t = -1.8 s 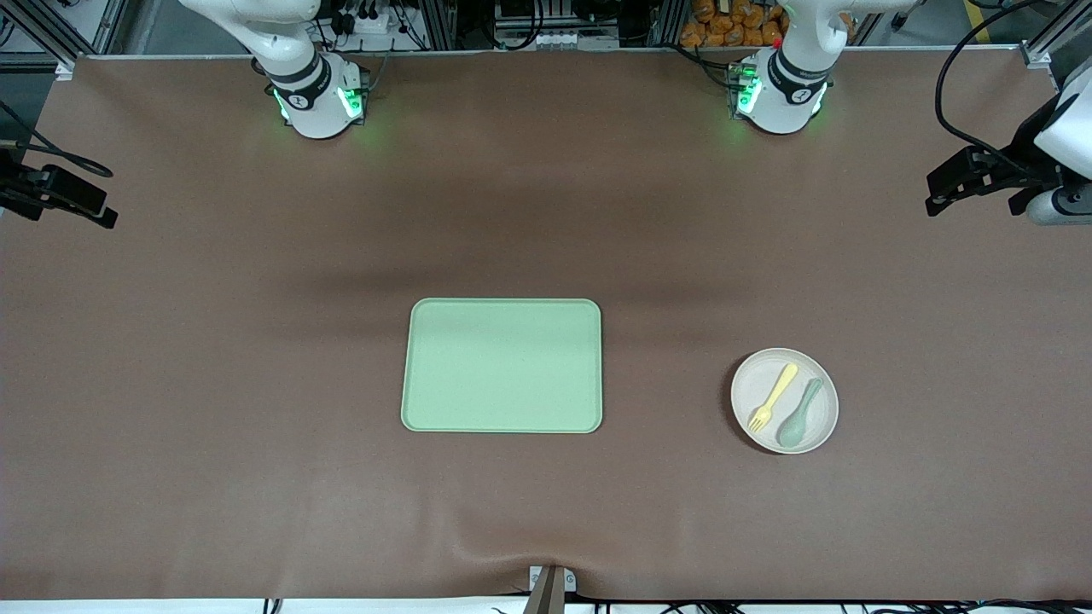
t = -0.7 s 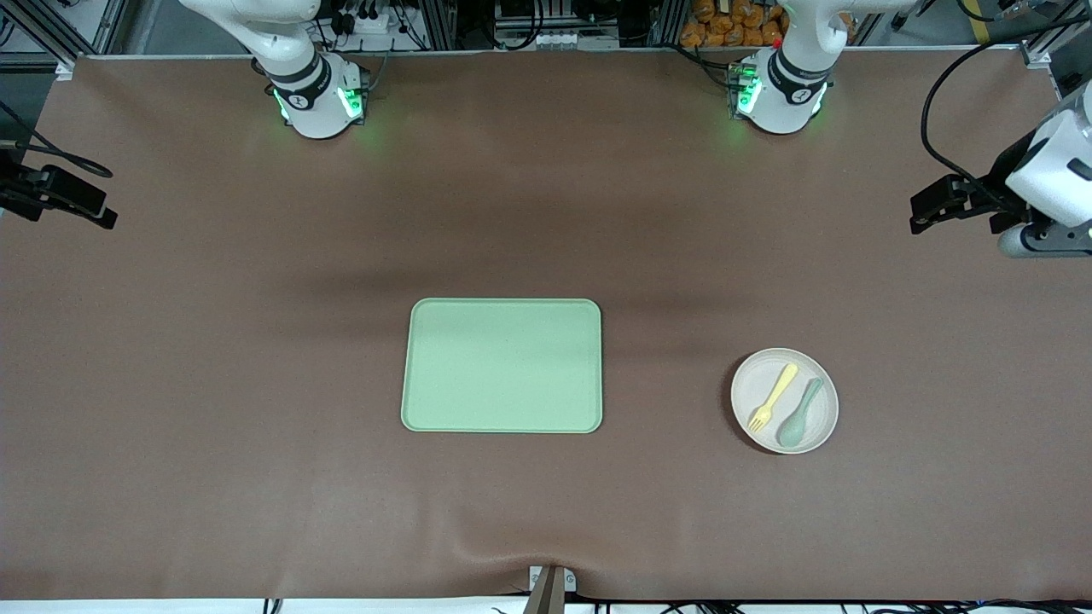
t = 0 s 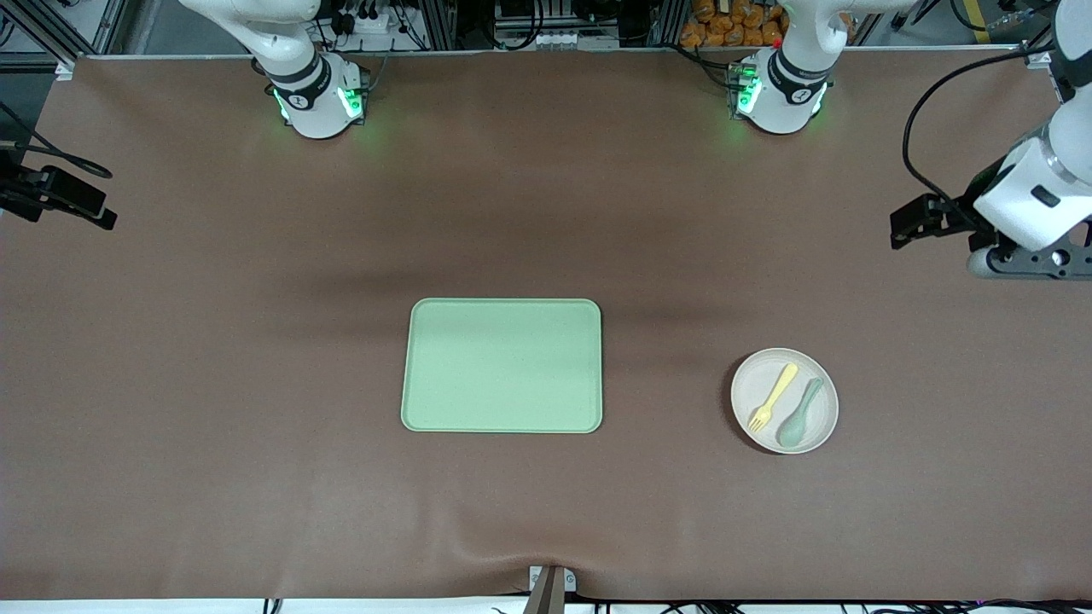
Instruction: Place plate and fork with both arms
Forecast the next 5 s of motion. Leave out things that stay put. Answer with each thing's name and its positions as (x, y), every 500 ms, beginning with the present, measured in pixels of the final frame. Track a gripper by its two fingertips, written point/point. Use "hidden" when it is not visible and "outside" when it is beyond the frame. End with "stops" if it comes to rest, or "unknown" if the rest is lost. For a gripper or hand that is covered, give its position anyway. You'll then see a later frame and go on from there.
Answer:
robot's left gripper: (895, 243)/(967, 245) (881, 291)/(950, 293) (866, 345)/(930, 346) (837, 377)/(896, 380) (812, 403)/(864, 406) (813, 409)/(860, 411) (815, 414)/(854, 416) (820, 414)/(853, 414) (819, 410)/(844, 411) (821, 409)/(833, 409) (825, 410)/(829, 410)

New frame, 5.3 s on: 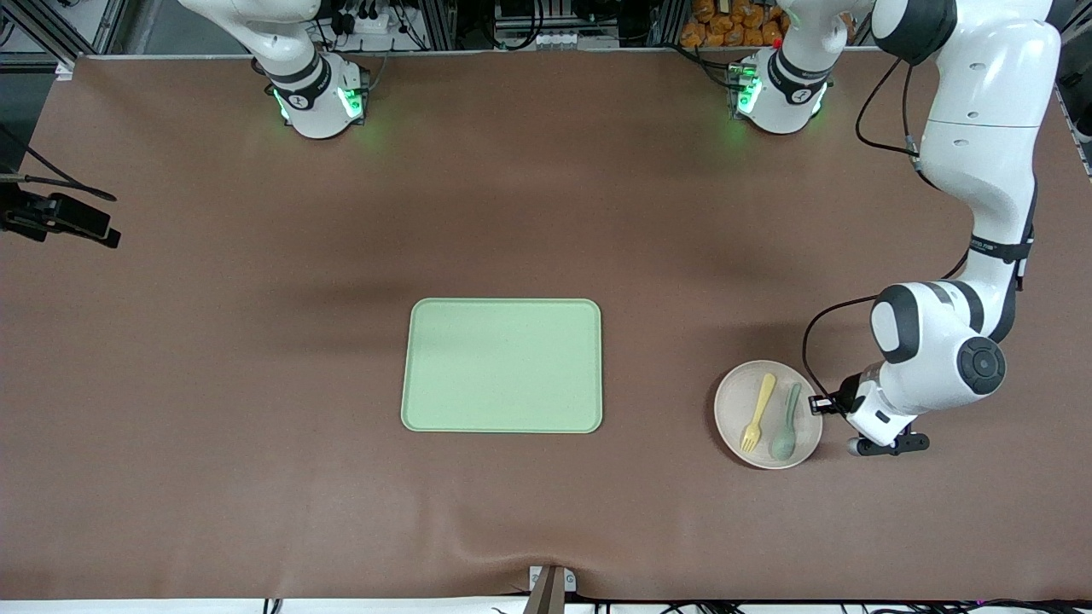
round beige plate: (768, 414) (754, 418) (743, 424) (689, 408) (633, 391) (583, 377) (548, 368) stops
yellow fork: (759, 413) (746, 416) (733, 423) (680, 407) (625, 391) (576, 377) (543, 368) stops
pale green spoon: (787, 423) (775, 426) (763, 431) (711, 415) (656, 397) (605, 380) (572, 372) (570, 373) (566, 369) stops
robot's left gripper: (814, 411)/(816, 411) (801, 413)/(803, 412) (790, 416)/(792, 416) (740, 405)/(742, 404) (679, 383)/(681, 382) (631, 360)/(633, 360) (594, 352)/(596, 351) (592, 353)/(594, 353) (586, 348)/(588, 347) stops
robot's right gripper: (48, 235)/(115, 241) (47, 235)/(114, 241) (47, 235)/(114, 241) (46, 234)/(113, 241) (49, 237)/(115, 243) (52, 240)/(118, 246) (62, 246)/(126, 251) (86, 258)/(147, 262) (115, 271)/(174, 273) (150, 286)/(206, 289) (217, 309)/(270, 316)

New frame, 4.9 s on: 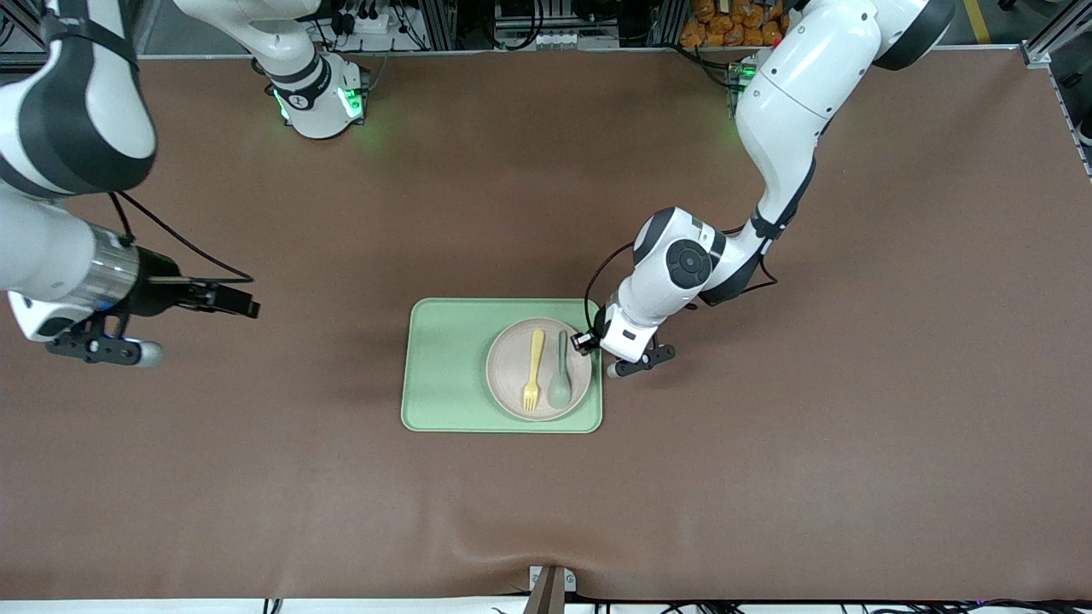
robot's left gripper: (581, 351)/(582, 351) (568, 360)/(596, 349) (617, 377)/(663, 361) (705, 342)/(762, 334) (832, 297)/(898, 293) (942, 215)/(1020, 217) (954, 184)/(1032, 185) (949, 190)/(1025, 191) (947, 195)/(1023, 195) (932, 195)/(1008, 196) (933, 194)/(1009, 196)
robot's right gripper: (201, 304)/(254, 310) (265, 330)/(317, 338) (375, 371)/(423, 384) (467, 396)/(504, 404) (500, 385)/(528, 389) (506, 378)/(532, 382) (511, 358)/(536, 361) (514, 357)/(537, 361) (523, 356)/(541, 359) stops

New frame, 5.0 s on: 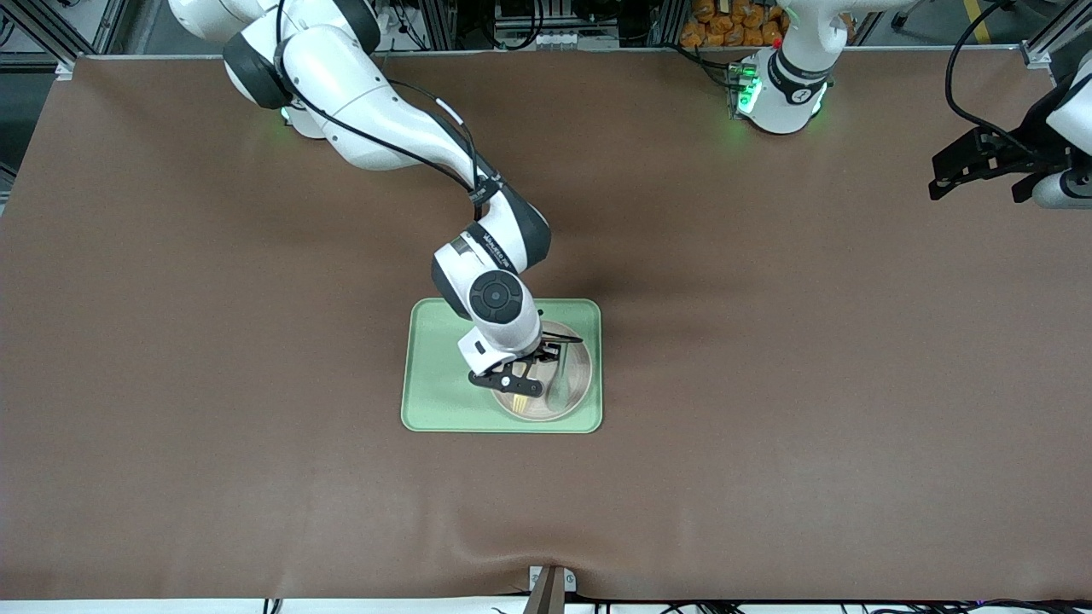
yellow fork: (526, 370) (501, 380) (471, 385) (456, 379) (449, 374) (454, 372) stops
robot's right gripper: (523, 357)/(532, 359) (500, 365)/(510, 367) (465, 372)/(475, 374) (453, 366)/(462, 367) (439, 358)/(448, 359) (449, 356)/(458, 357) (443, 355)/(465, 356) (432, 357)/(475, 360) (377, 361)/(425, 369) (288, 360)/(339, 369) (190, 317)/(249, 324)

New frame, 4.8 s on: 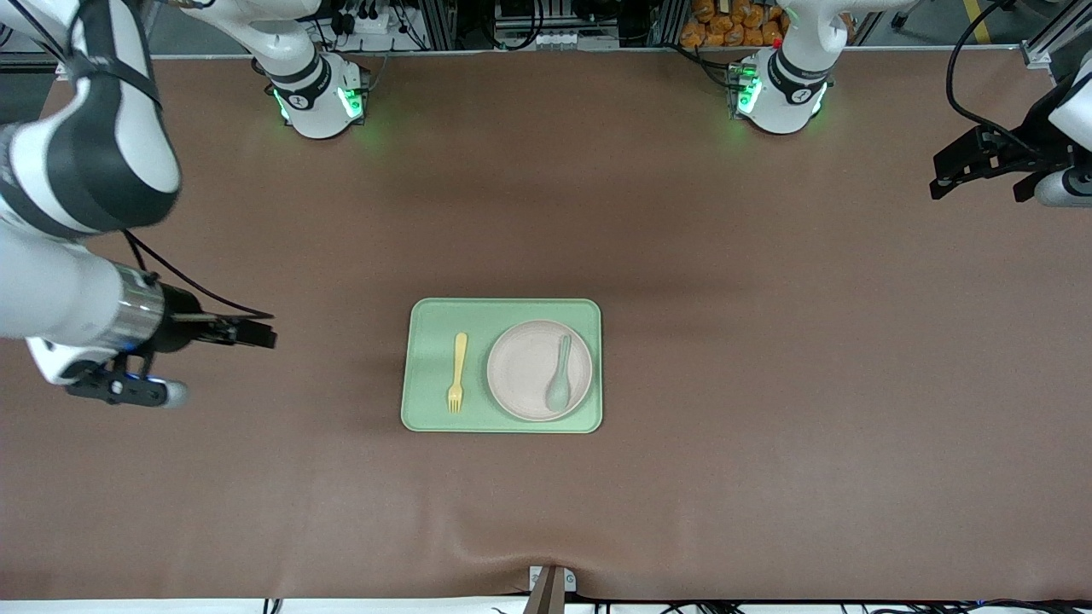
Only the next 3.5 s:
robot's right gripper: (215, 334)/(271, 341) (175, 269)/(236, 274) (150, 248)/(212, 255) (120, 233)/(184, 242) (84, 236)/(149, 246) (75, 237)/(144, 245) stops

